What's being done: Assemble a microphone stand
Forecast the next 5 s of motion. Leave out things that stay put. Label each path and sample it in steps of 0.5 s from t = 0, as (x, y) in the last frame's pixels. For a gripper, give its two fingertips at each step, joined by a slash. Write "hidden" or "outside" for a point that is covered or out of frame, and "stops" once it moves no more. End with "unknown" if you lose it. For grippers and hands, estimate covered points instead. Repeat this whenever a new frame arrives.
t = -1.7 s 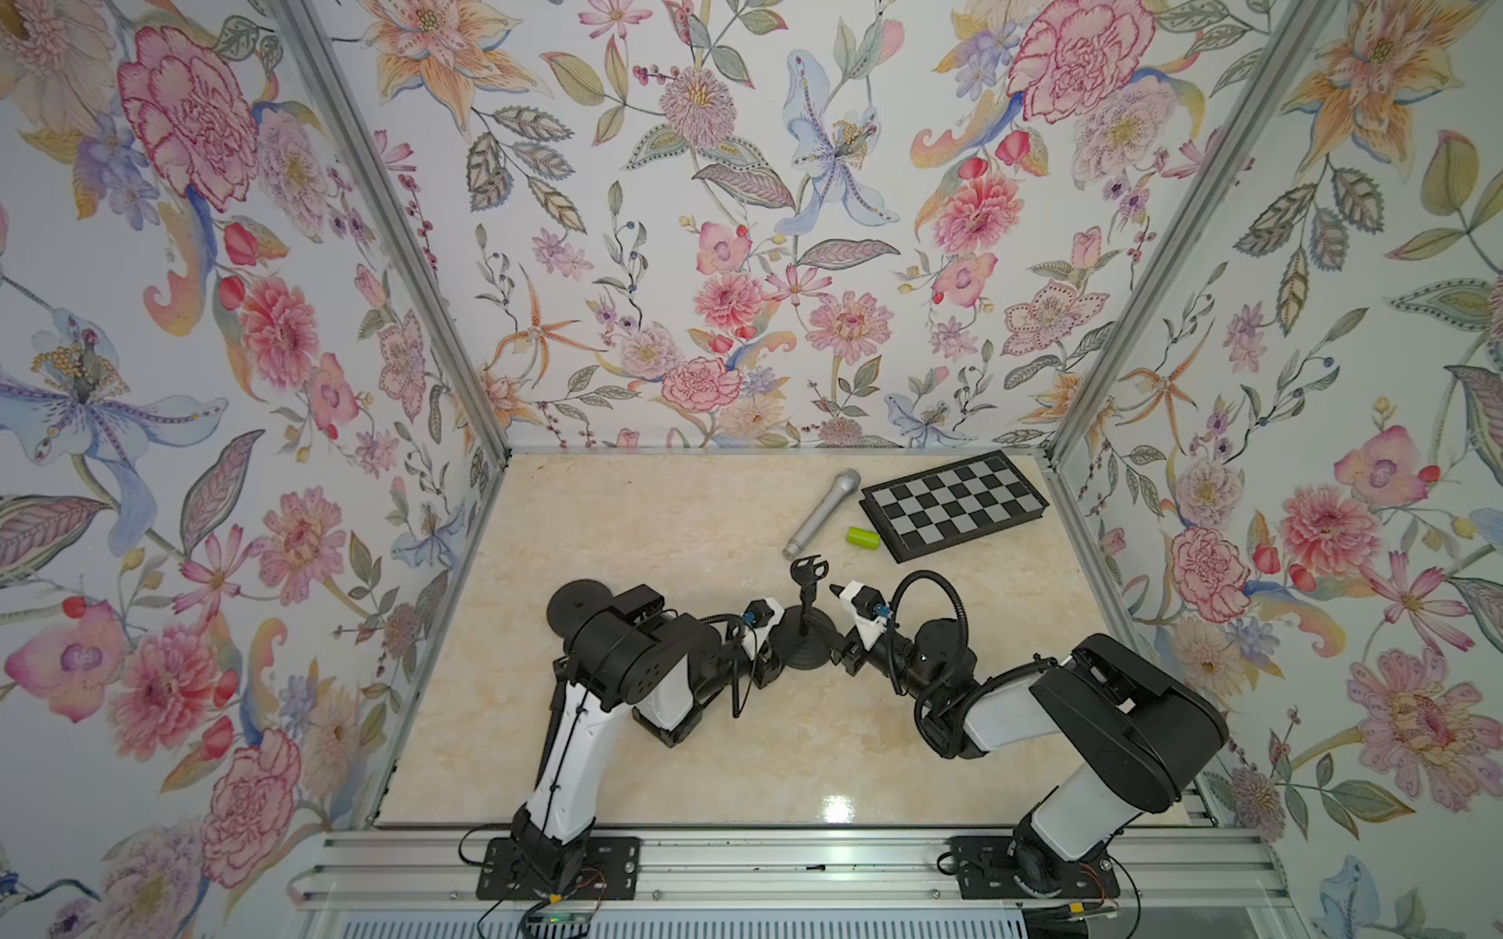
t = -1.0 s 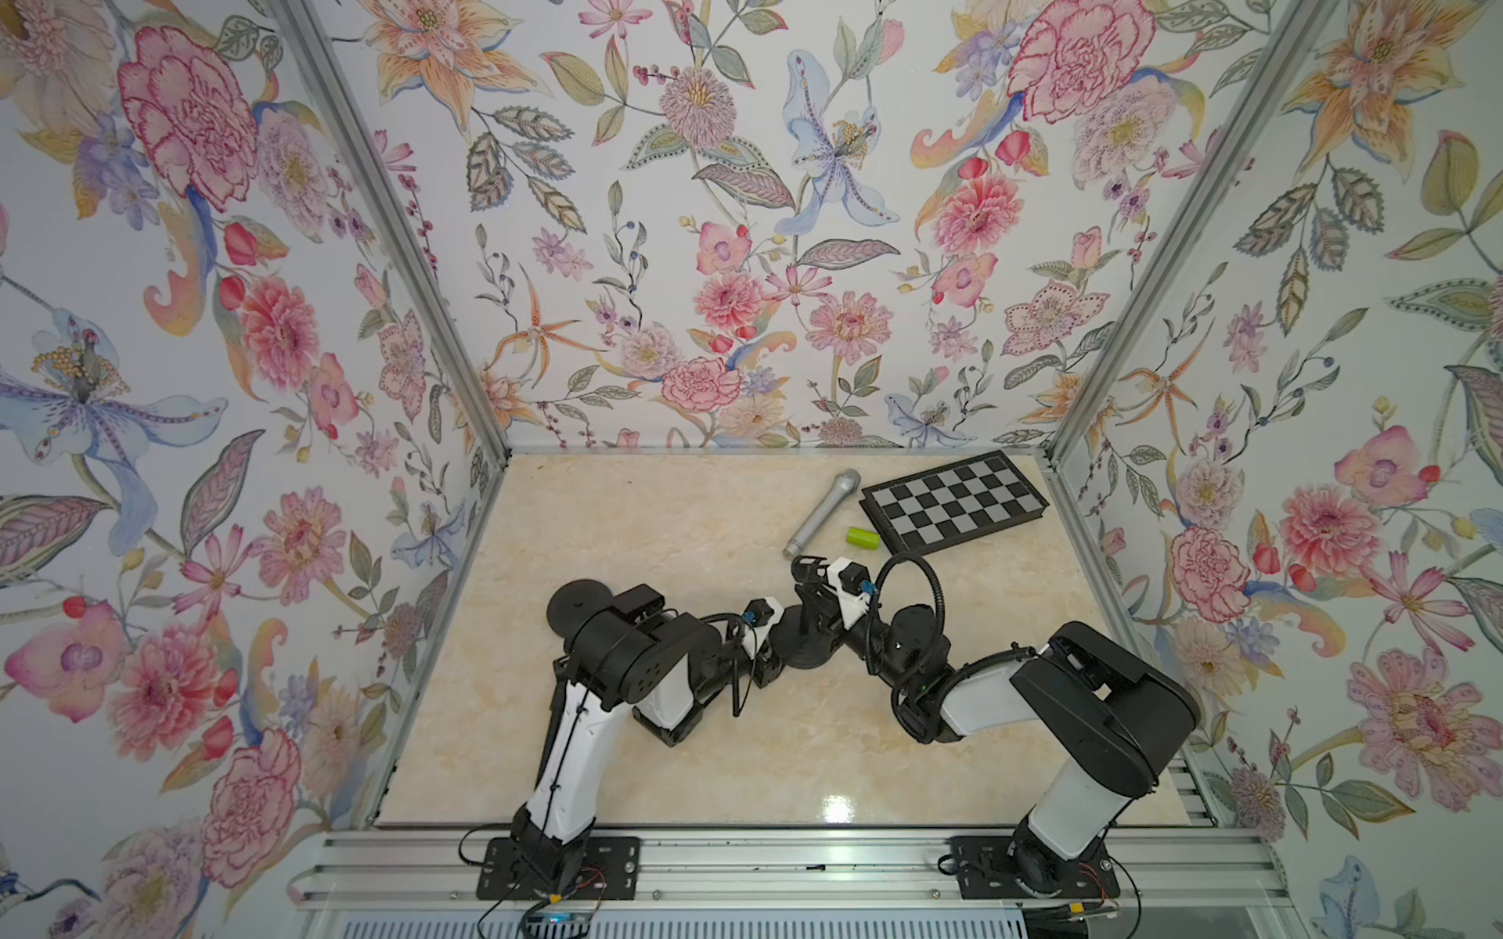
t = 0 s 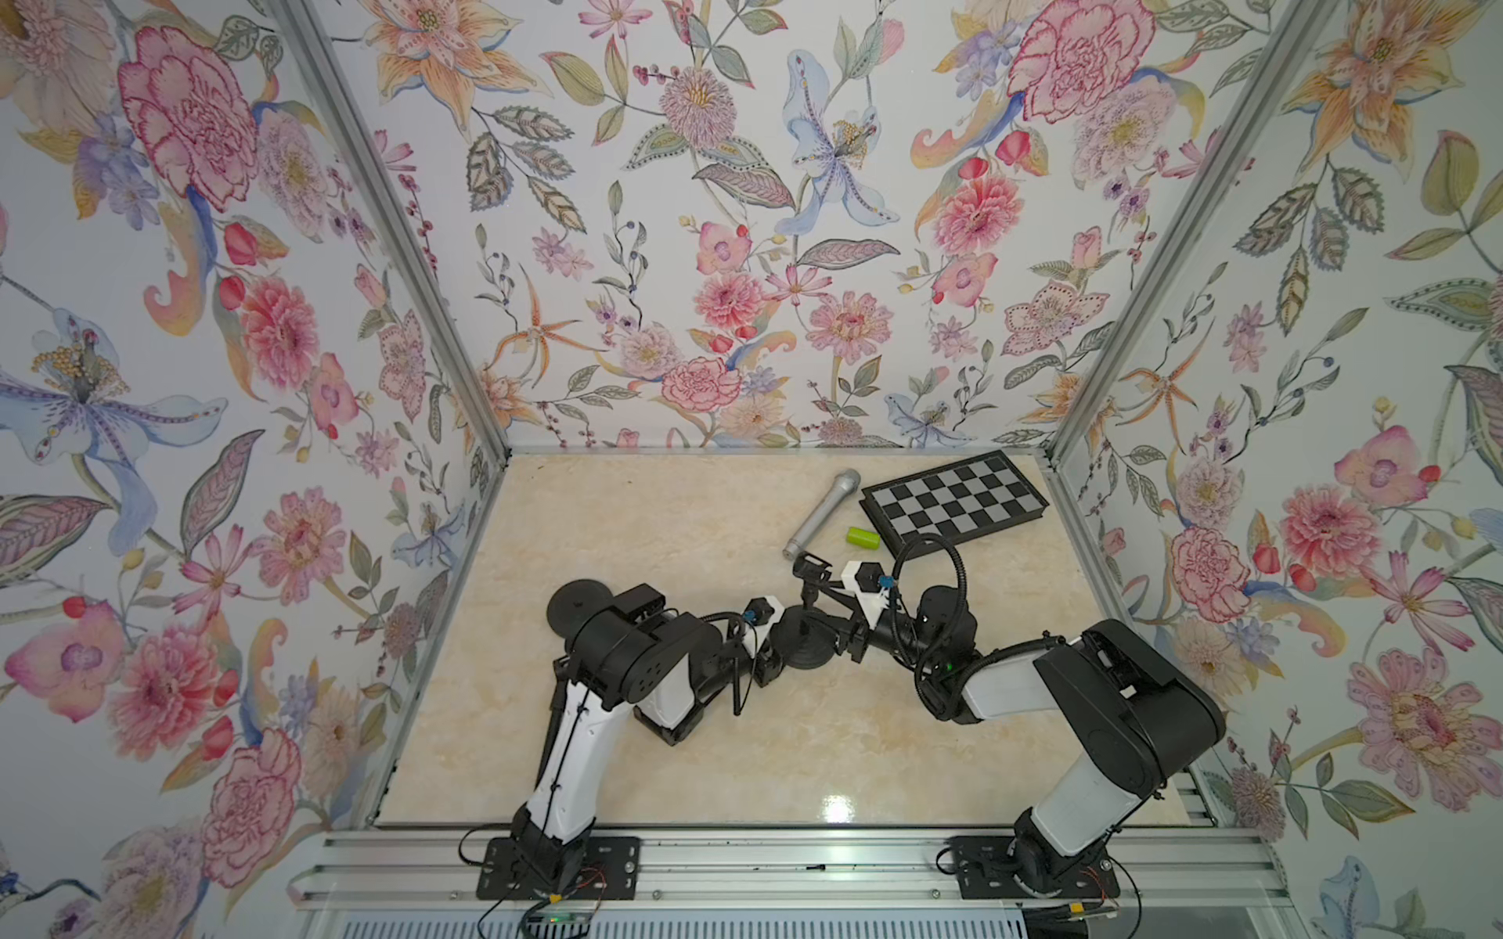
robot's right gripper: (801, 612)/(817, 586) (797, 581)/(804, 571) (798, 577)/(812, 574) (800, 625)/(818, 597) (791, 590)/(798, 571) (786, 575)/(799, 570) (789, 605)/(813, 583) (790, 593)/(795, 574) (789, 584)/(796, 573) (789, 580)/(803, 575) (802, 601)/(821, 573)

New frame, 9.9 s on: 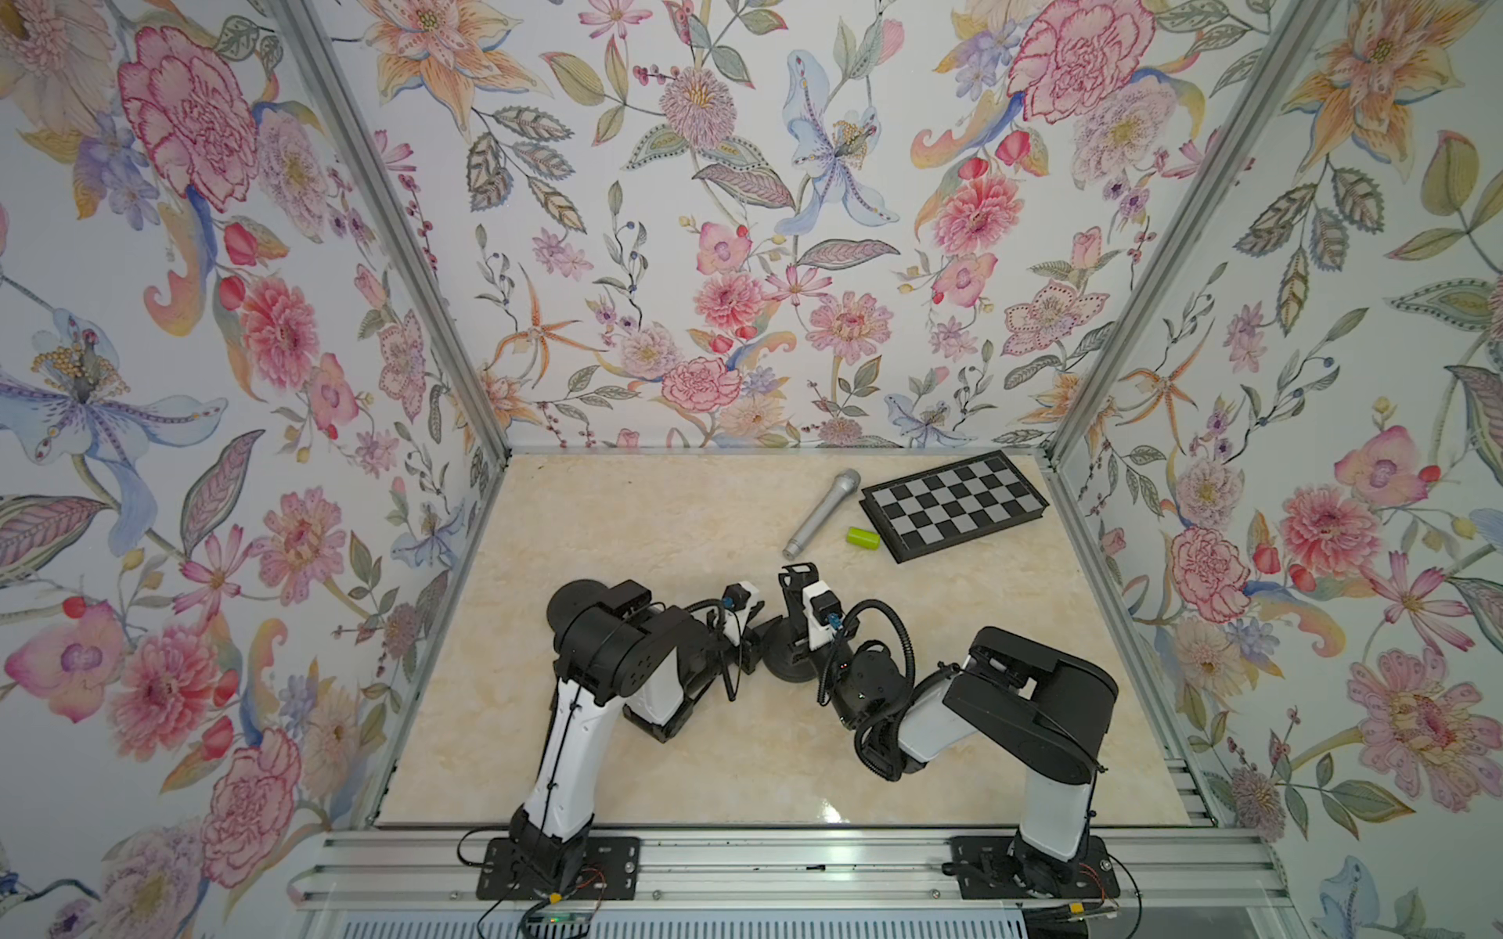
round black stand base: (791, 650) (803, 648) (813, 646) (812, 648) (808, 648) (809, 647) (810, 646) (810, 645) (808, 644) (821, 639) (824, 639)
black pole with microphone clip: (796, 601) (809, 601) (820, 601) (818, 601) (813, 601) (813, 600) (814, 599) (815, 598) (815, 597) (828, 593) (830, 590)
robot's left gripper: (765, 607)/(781, 620) (773, 633)/(788, 654) (806, 615)/(820, 642) stops
robot's right gripper: (787, 587)/(800, 581) (798, 604)/(820, 570) (801, 601)/(809, 579) (803, 594)/(809, 583) (800, 584)/(813, 578) (814, 608)/(838, 581) (804, 607)/(810, 586) (802, 600)/(807, 587) (803, 587)/(817, 582) (825, 602)/(840, 580) (815, 585)/(820, 574)

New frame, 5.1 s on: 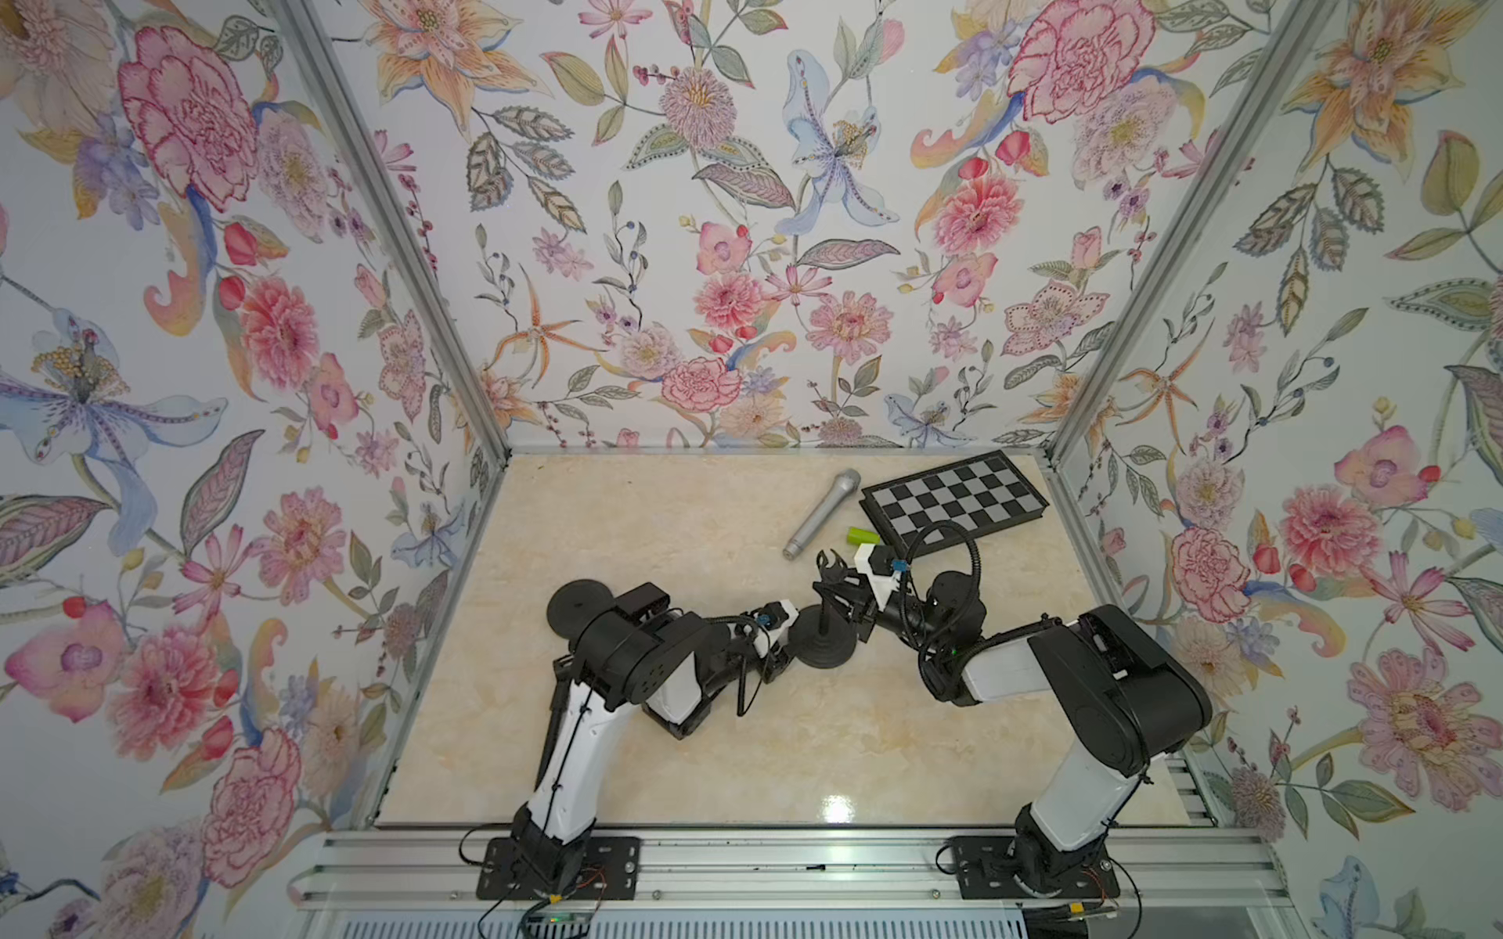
round black stand base: (824, 639) (815, 637) (808, 636) (810, 636) (808, 634) (808, 631) (810, 631) (809, 631) (808, 631) (842, 621) (895, 591)
black pole with microphone clip: (829, 589) (820, 591) (813, 592) (815, 591) (813, 587) (817, 587) (817, 587) (816, 586) (815, 585) (851, 574) (910, 544)
robot's right gripper: (814, 584)/(820, 574) (802, 576)/(815, 573) (810, 604)/(835, 577) (807, 595)/(817, 575) (804, 586)/(812, 576) (811, 580)/(824, 577) (813, 598)/(834, 573) (809, 582)/(813, 574) (803, 582)/(817, 580) (820, 581)/(834, 580) (933, 531)/(948, 533)

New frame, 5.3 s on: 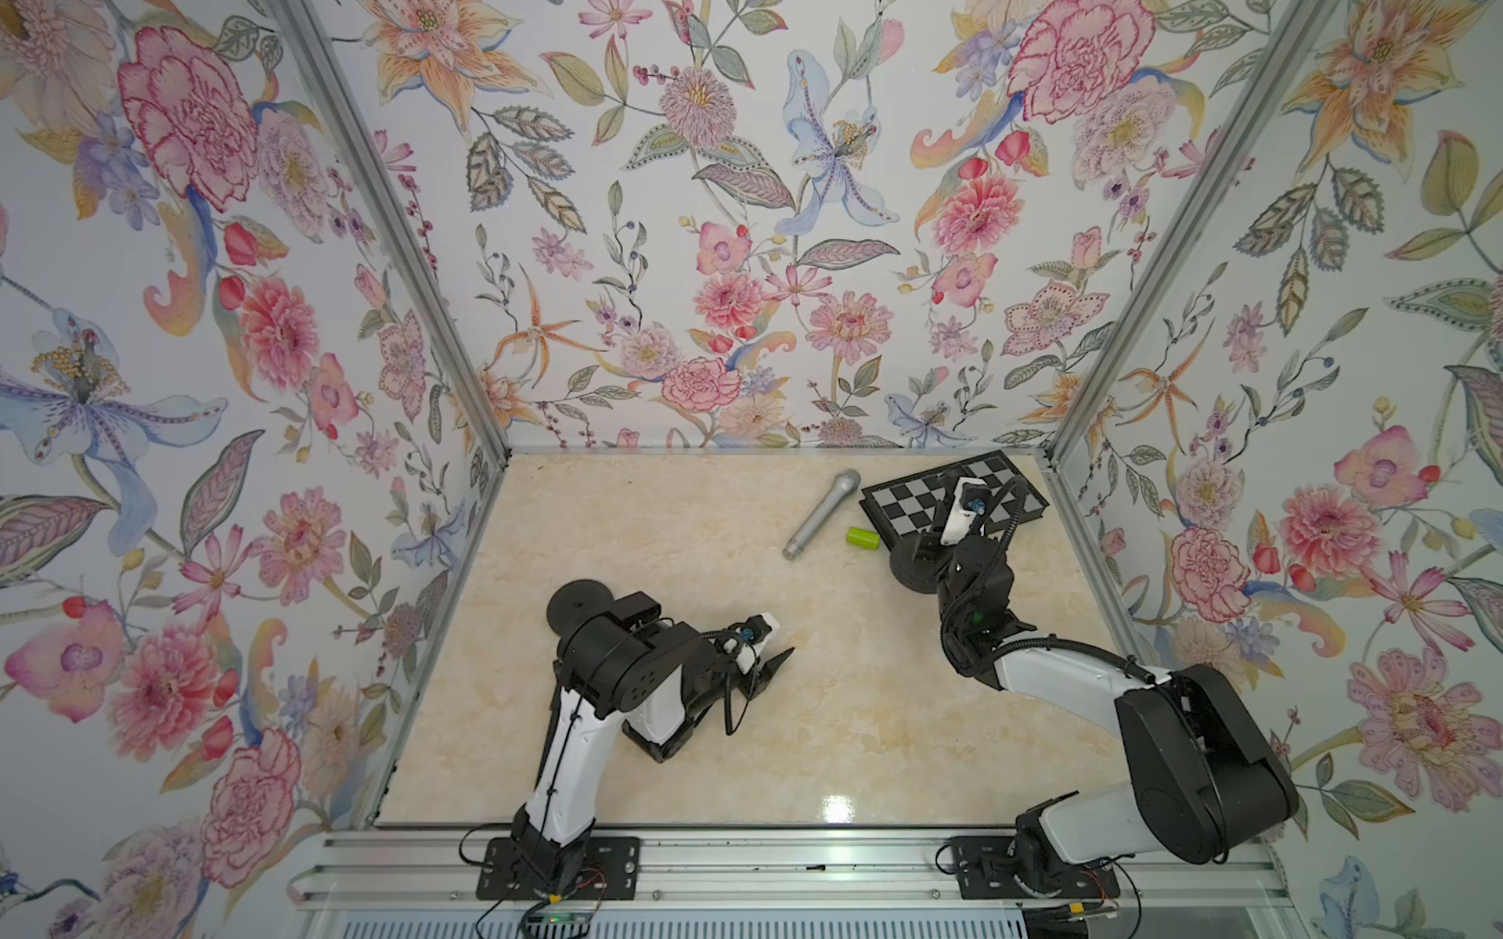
round black stand base: (923, 561) (989, 566) stops
black pole with microphone clip: (944, 514) (1015, 519) stops
round black stand base: (580, 610) (580, 610) (580, 610) (580, 610) (580, 610) (580, 610) (580, 610) (582, 613) (587, 628) (621, 630) (738, 628)
robot's left gripper: (773, 625)/(793, 649) (765, 620)/(787, 643) (747, 614)/(773, 635) (726, 592)/(759, 610) (722, 511)/(767, 522) (590, 556)/(637, 548) (575, 588)/(629, 577) (581, 593)/(634, 581) (584, 615)/(638, 603) (610, 619)/(663, 609) (762, 627)/(808, 635)
robot's right gripper: (942, 502)/(956, 504) (1009, 507)/(1024, 510) (1009, 502)/(1042, 509) (997, 528)/(1033, 540) (889, 583)/(921, 581) (824, 583)/(874, 567) (797, 597)/(844, 573) (790, 588)/(837, 564) (788, 588)/(835, 568) (785, 585)/(833, 568) (849, 554)/(905, 551)

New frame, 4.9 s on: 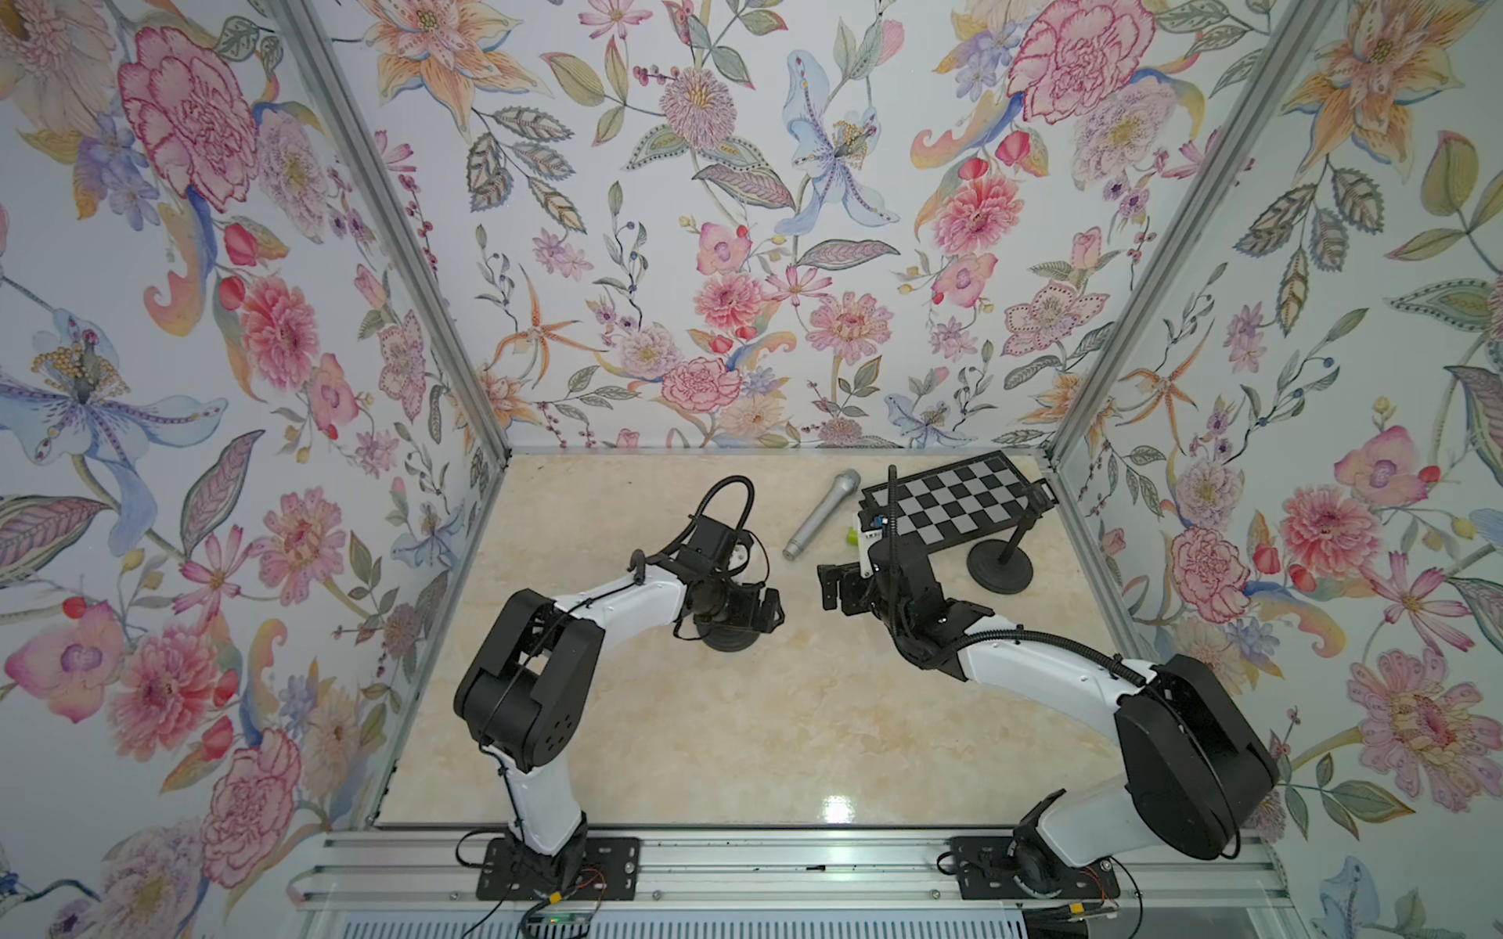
round black stand base: (728, 622) (780, 650) stops
black pole with microphone clip: hidden hidden (557, 725) (557, 725) (583, 715) (610, 704) (661, 636) (734, 544) (789, 542) (802, 551) (809, 559)
robot's left gripper: (736, 614)/(784, 618) (805, 644)/(842, 655) (608, 573)/(658, 552) (551, 677)/(595, 636) (540, 707)/(583, 682) (594, 706)/(611, 695) (665, 660)/(677, 656) (749, 529)/(757, 528) (793, 533)/(795, 534) (809, 547)/(811, 550) (817, 555)/(820, 560)
robot's right gripper: (821, 567)/(876, 557) (906, 549)/(959, 558) (844, 566)/(892, 557) (832, 568)/(881, 551) (834, 566)/(884, 549) (841, 562)/(892, 548) (839, 558)/(891, 546) (838, 543)/(859, 540) (817, 553)/(832, 545) (799, 539)/(809, 531) (796, 541)/(800, 535)

